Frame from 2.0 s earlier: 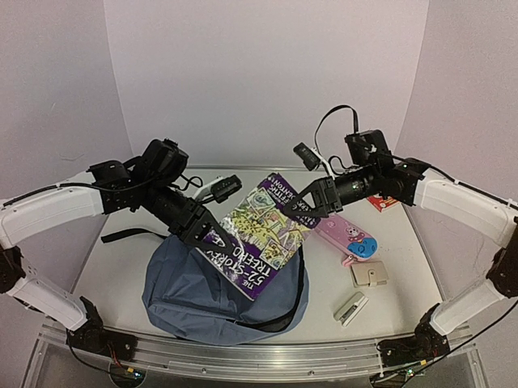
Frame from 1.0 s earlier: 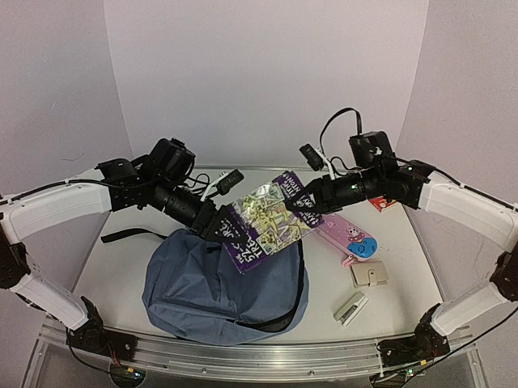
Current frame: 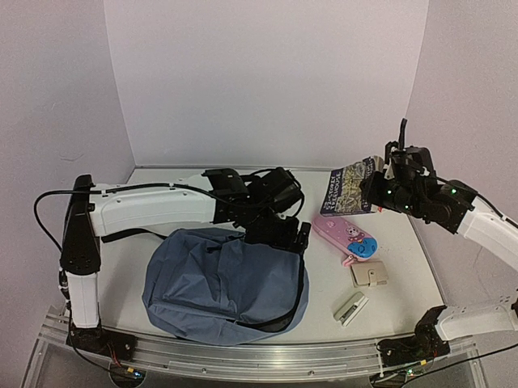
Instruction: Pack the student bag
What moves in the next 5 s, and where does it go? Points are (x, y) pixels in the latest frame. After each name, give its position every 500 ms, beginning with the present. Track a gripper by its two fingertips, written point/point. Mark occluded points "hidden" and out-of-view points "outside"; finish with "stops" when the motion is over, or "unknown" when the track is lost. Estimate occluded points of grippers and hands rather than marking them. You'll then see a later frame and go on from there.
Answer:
purple paperback book: (352, 188) (352, 188) (352, 191) (346, 193) (330, 199) (307, 215) (278, 241) (255, 260) (244, 265) (233, 270) (225, 272)
robot's left gripper: (269, 240)/(305, 246) (273, 254)/(303, 263) (272, 255)/(293, 261) (273, 254)/(274, 254) (239, 232)/(240, 232) (217, 216)/(217, 216) stops
robot's right gripper: (363, 185)/(368, 187) (363, 186)/(369, 188) (363, 188)/(368, 190) (362, 188)/(368, 190) (352, 190)/(356, 192) (325, 221)/(328, 224) (294, 245)/(298, 248) (264, 255)/(268, 257) (248, 266)/(261, 271) (233, 266)/(250, 270) (247, 258)/(265, 262)

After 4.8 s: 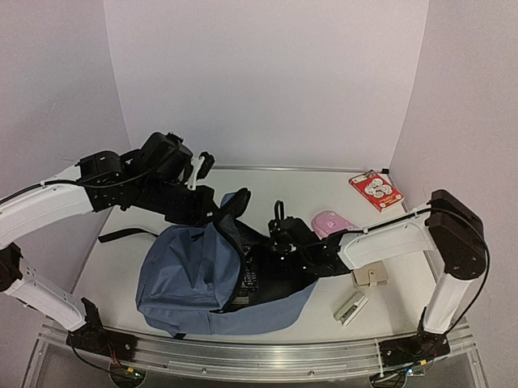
robot's left gripper: (220, 216)/(220, 216) (217, 216)/(218, 216) (218, 217)/(218, 217) (214, 225)/(214, 225) (185, 249)/(185, 249) (183, 253)/(183, 253) (183, 251)/(184, 251) (182, 249)/(183, 248) stops
robot's right gripper: (245, 261)/(266, 266) (249, 267)/(260, 269) (234, 269)/(241, 270) (238, 254)/(250, 257) (306, 215)/(324, 220) (348, 197)/(372, 202) (361, 190)/(385, 195) (360, 199)/(383, 201) (358, 196)/(378, 200) (375, 177)/(398, 183) (378, 185)/(399, 192)

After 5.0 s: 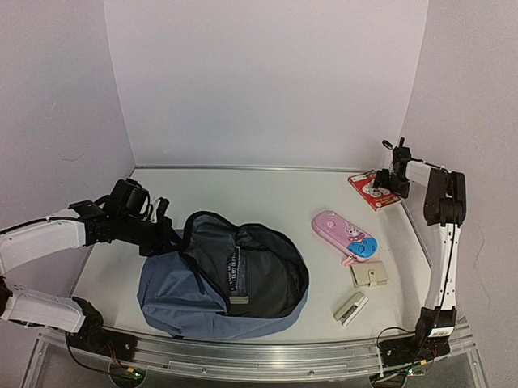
red paperback book: (375, 190) (371, 191) (368, 191) (364, 190) (361, 188) (364, 188) (349, 204) (328, 221) stops
robot's left gripper: (183, 245)/(184, 245) (184, 248)/(185, 247) (185, 246)/(185, 246) (184, 244)/(185, 243) (184, 244)/(185, 244) (170, 243)/(192, 232) (183, 197)/(202, 181) (243, 184)/(261, 169) (247, 204)/(270, 194) (239, 214)/(263, 204) (236, 216)/(261, 206)
robot's right gripper: (378, 186)/(398, 193) (372, 190)/(390, 198) (375, 197)/(392, 206) (374, 198)/(387, 208) (376, 201)/(377, 202) (378, 182)/(378, 183) (373, 144)/(373, 144) (355, 113)/(355, 113) (356, 185)/(370, 197) (354, 214)/(371, 227) (346, 214)/(355, 222)

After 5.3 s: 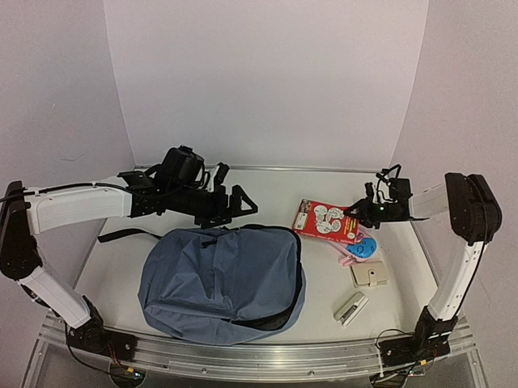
red paperback book: (326, 221) (337, 190) (324, 163) (298, 181) (284, 194) (280, 196) (284, 193) (303, 183) (337, 201) (342, 205) (340, 207)
robot's left gripper: (231, 220)/(257, 210) (224, 218)/(249, 208) (246, 208)/(262, 200) (256, 197)/(268, 190) (262, 187)/(263, 186) (254, 180)/(255, 179) (254, 184)/(255, 182) (243, 219)/(269, 212) (272, 239)/(306, 241) (261, 245)/(295, 252) (253, 239)/(277, 245)
robot's right gripper: (346, 212)/(350, 216) (359, 176)/(360, 178) (353, 140)/(353, 142) (328, 158)/(327, 159) (309, 176)/(309, 182) (308, 184)/(304, 196) (304, 188)/(303, 190) (324, 177)/(326, 178) (352, 198)/(355, 199) (353, 202)/(356, 204) (352, 204)/(356, 205)

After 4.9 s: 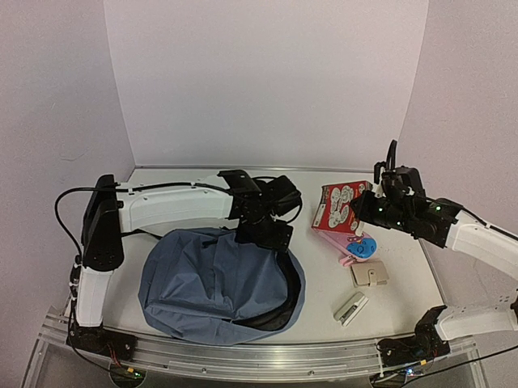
red paperback book: (342, 207) (333, 209) (317, 219) (290, 252) (253, 258) (219, 262) (214, 263) (210, 264) hidden hidden hidden
robot's left gripper: (253, 241)/(282, 247) (260, 241)/(261, 241) (223, 209)/(224, 209) (223, 210)/(224, 210) (224, 211)/(225, 211) (224, 211)/(225, 211) (224, 211)/(224, 211) (222, 211)/(222, 211) (219, 211)/(220, 211) (218, 218)/(218, 218) (222, 233)/(245, 224)
robot's right gripper: (353, 204)/(356, 205) (348, 205)/(352, 207) (336, 208)/(338, 209) (311, 245)/(313, 247) (274, 248)/(276, 250) (225, 257)/(228, 260) (230, 259)/(247, 265) (233, 266)/(240, 268) (226, 267)/(236, 269) (270, 222)/(297, 226) (314, 236)/(346, 231)

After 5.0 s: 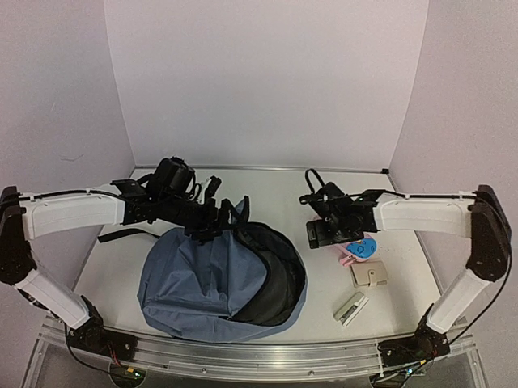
pink and blue pencil case: (345, 236) (346, 236) (348, 236) (351, 222) (338, 199) (295, 212) (263, 224) (255, 222) (248, 219) (251, 205) (251, 195)
robot's left gripper: (222, 233)/(245, 224) (204, 213)/(225, 203) (193, 215)/(216, 206) (193, 216)/(216, 206) (203, 213)/(228, 200) (225, 196)/(246, 179) (234, 204)/(255, 186) (247, 197)/(249, 195) (228, 195)/(231, 192) (223, 181)/(225, 179) (219, 167)/(219, 165)
robot's right gripper: (314, 236)/(346, 231) (325, 247)/(349, 233) (337, 240)/(348, 232) (341, 226)/(348, 222) (343, 187)/(351, 185) (285, 220)/(292, 215) (264, 232)/(271, 226) (263, 237)/(269, 229) (261, 218)/(301, 195) (300, 180)/(320, 186) (303, 187)/(301, 196)

